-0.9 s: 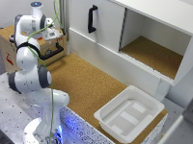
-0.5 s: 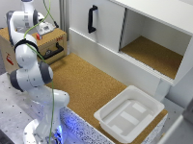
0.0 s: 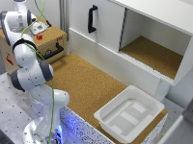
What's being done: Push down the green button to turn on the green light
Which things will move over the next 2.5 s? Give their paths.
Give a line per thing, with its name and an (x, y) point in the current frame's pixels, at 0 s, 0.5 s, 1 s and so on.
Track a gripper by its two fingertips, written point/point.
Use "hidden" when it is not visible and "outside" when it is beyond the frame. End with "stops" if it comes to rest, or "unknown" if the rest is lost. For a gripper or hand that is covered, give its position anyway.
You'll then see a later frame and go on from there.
gripper: (31, 35)/(21, 40) (28, 35)/(18, 40) (27, 36)/(22, 39) (25, 38)/(25, 38) (25, 40)/(25, 40) (25, 37)/(25, 37)

